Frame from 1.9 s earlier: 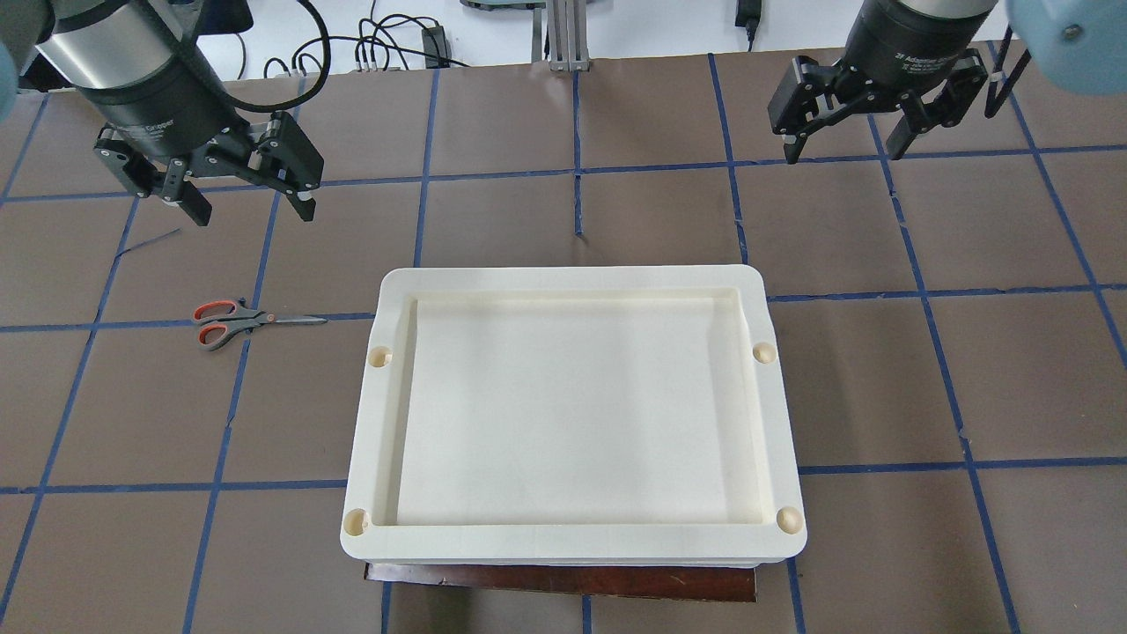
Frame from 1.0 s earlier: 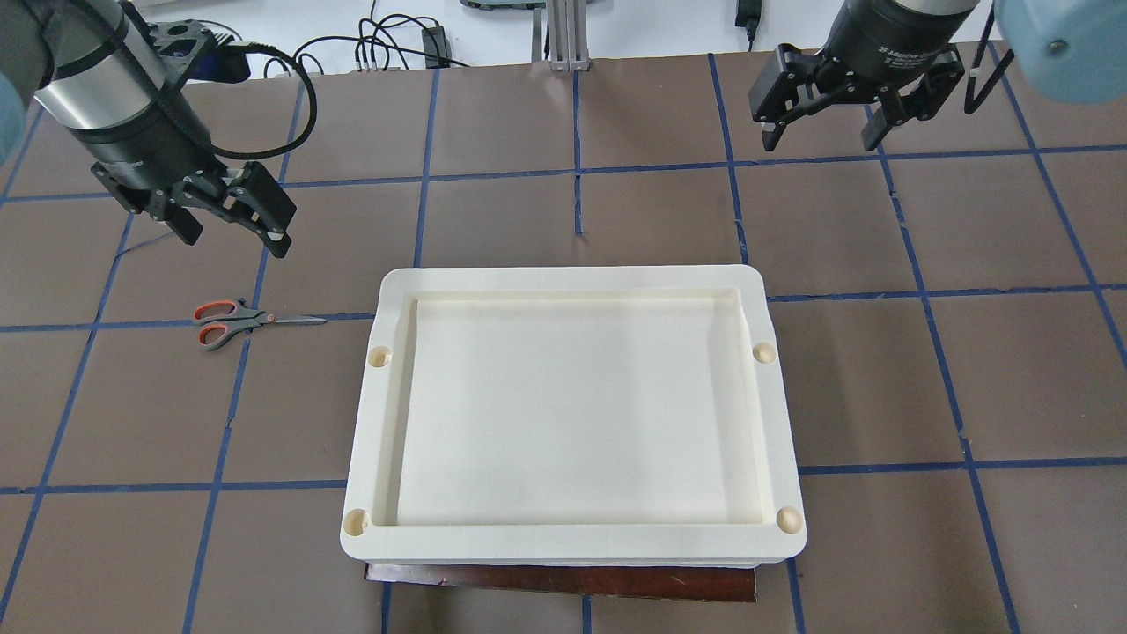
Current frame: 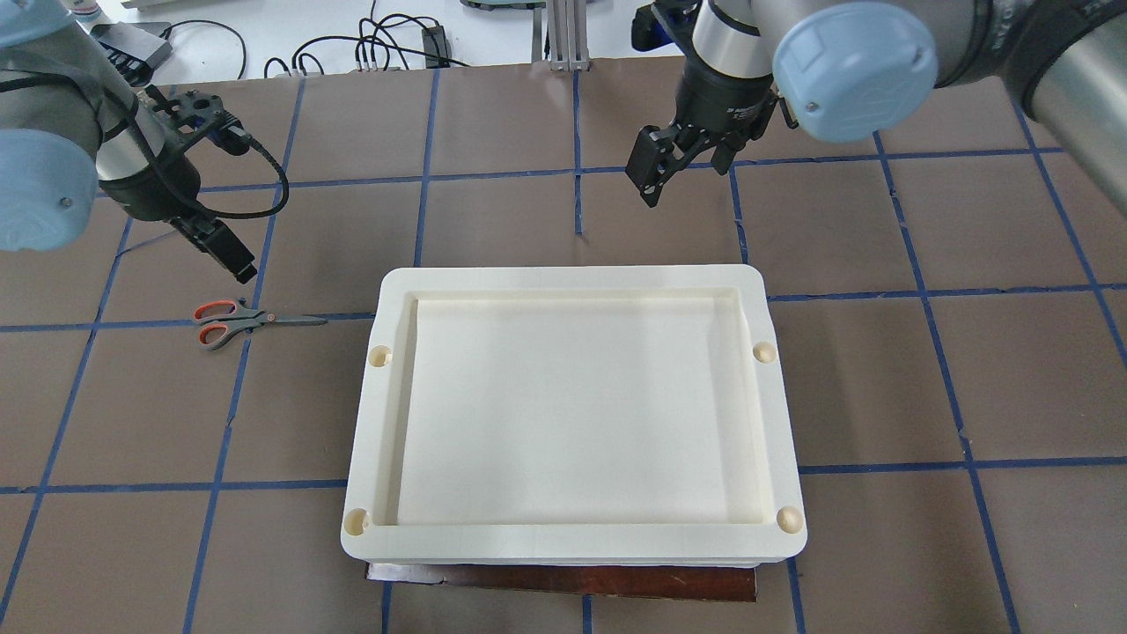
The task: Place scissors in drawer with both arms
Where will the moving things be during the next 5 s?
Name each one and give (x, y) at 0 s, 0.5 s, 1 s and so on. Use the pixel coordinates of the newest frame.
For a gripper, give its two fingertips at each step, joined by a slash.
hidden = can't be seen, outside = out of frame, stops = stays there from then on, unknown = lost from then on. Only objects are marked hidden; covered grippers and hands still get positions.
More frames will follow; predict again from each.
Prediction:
scissors with orange and grey handles: (250, 322) (250, 322) (250, 322) (250, 322) (250, 322) (250, 322) (250, 322) (250, 322) (248, 321) (241, 311) (232, 298)
robot's left gripper: (203, 241)/(249, 278) (223, 251)/(251, 299) (227, 266)/(239, 319) (240, 284)/(237, 338) (251, 296)/(239, 348) (258, 299)/(247, 349) (262, 301)/(253, 345) (260, 302)/(252, 343) (257, 313)/(253, 334) (250, 302)/(246, 320) (239, 288)/(236, 306)
robot's right gripper: (649, 201)/(713, 172) (625, 234)/(664, 187) (613, 269)/(641, 225) (617, 294)/(638, 251) (621, 311)/(642, 270) (619, 315)/(638, 274) (617, 320)/(635, 278) (618, 326)/(636, 285) (617, 326)/(634, 284) (617, 325)/(633, 282) (616, 314)/(632, 270)

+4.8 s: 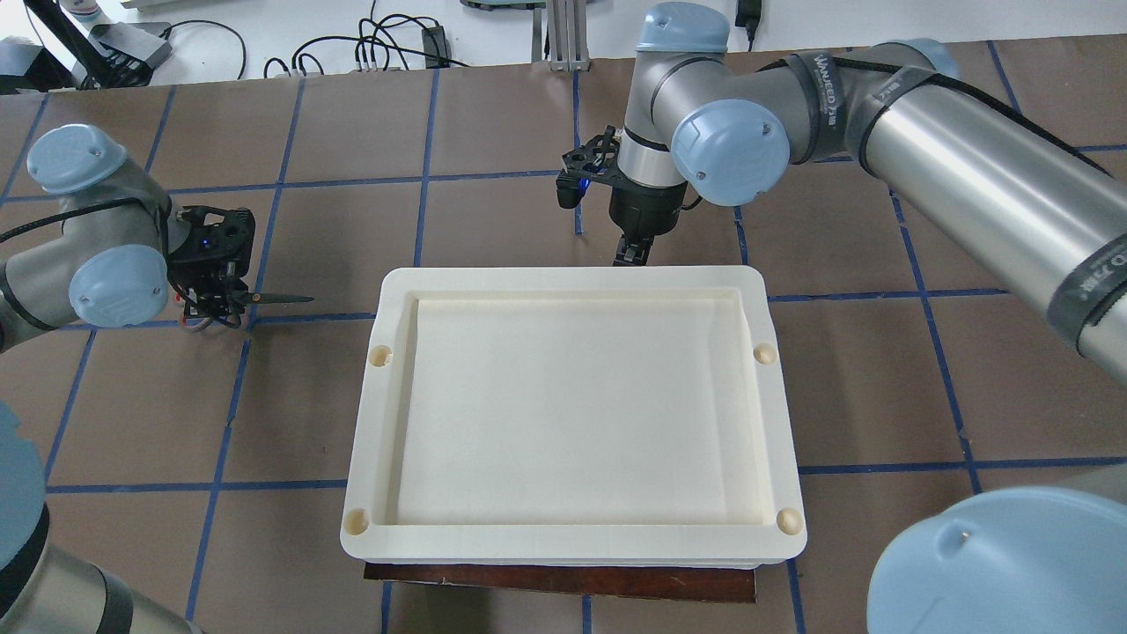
scissors with orange and grey handles: (234, 301) (229, 292) (229, 284) (229, 278) (230, 275) (232, 269) (236, 257) (241, 248) (248, 240) (251, 234) (255, 224)
wooden drawer with white handle: hidden hidden hidden (570, 376) (570, 369) (570, 357) (570, 344) (568, 333) (567, 324) (567, 317) (565, 308)
robot's left gripper: (243, 293)/(240, 312) (236, 283)/(233, 302) (236, 272)/(234, 292) (234, 267)/(232, 287) (233, 264)/(231, 285) (236, 261)/(234, 281) (241, 246)/(239, 267) (248, 237)/(246, 259) (255, 227)/(253, 249) (257, 221)/(254, 243) (262, 209)/(259, 232)
robot's right gripper: (616, 319)/(632, 276) (613, 306)/(629, 262) (608, 280)/(623, 235) (603, 266)/(618, 223) (602, 260)/(617, 217) (598, 249)/(613, 206) (593, 237)/(608, 195) (590, 228)/(605, 187) (588, 218)/(603, 177) (585, 213)/(601, 172) (582, 204)/(597, 163)

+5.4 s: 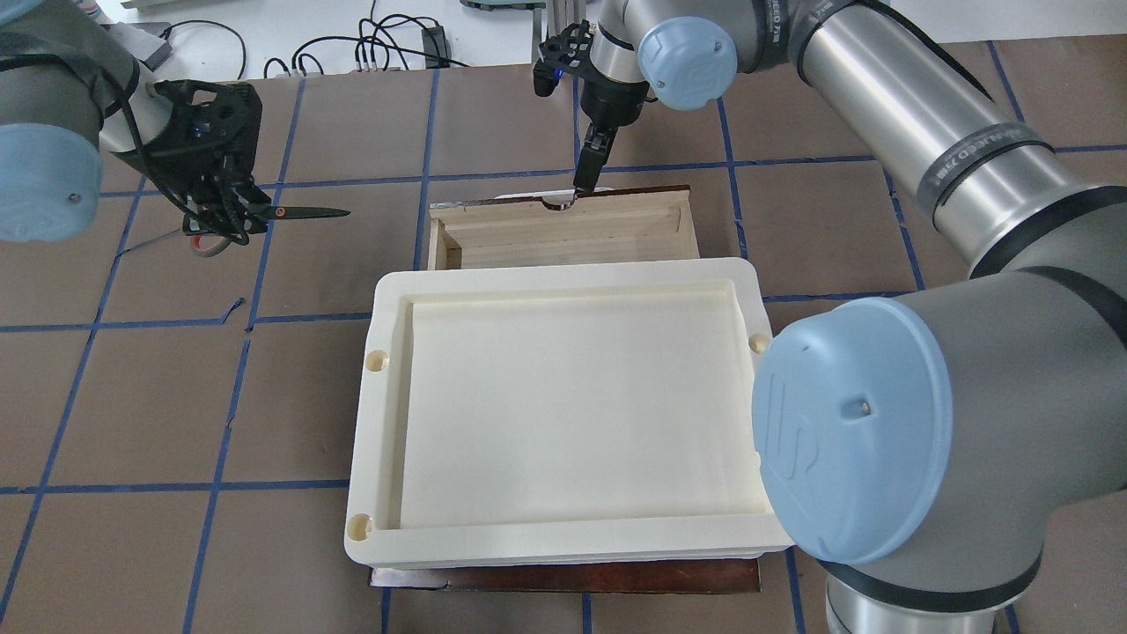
scissors with orange and grey handles: (259, 220) (265, 217) (306, 211) (350, 207) (402, 203) (472, 216) (515, 234) (534, 251) (540, 265) stops
robot's left gripper: (265, 207)/(262, 230) (273, 204)/(270, 227) (315, 197)/(313, 221) (356, 195)/(355, 219) (409, 190)/(410, 213) (486, 202)/(489, 224) (528, 231)/(531, 252) (541, 247)/(545, 268) (544, 248)/(548, 275) (524, 210)/(535, 272) (423, 183)/(445, 243)
robot's right gripper: (581, 199)/(598, 159) (580, 191)/(596, 150) (587, 162)/(604, 117) (664, 118)/(689, 70) (782, 136)/(824, 92) (825, 137)/(895, 108) (835, 131)/(922, 114) (797, 136)/(890, 125) (791, 140)/(883, 132) stops

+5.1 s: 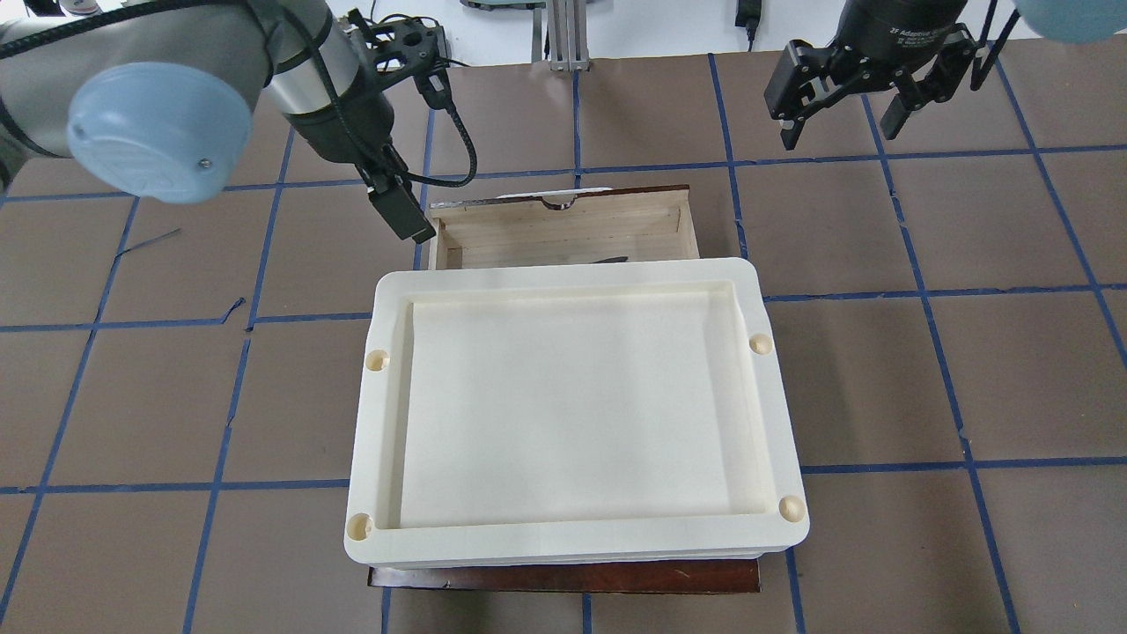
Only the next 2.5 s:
robot's left gripper: (403, 179)/(428, 238) (299, 176)/(348, 228) (245, 183)/(325, 207) (212, 208)/(305, 205) stops

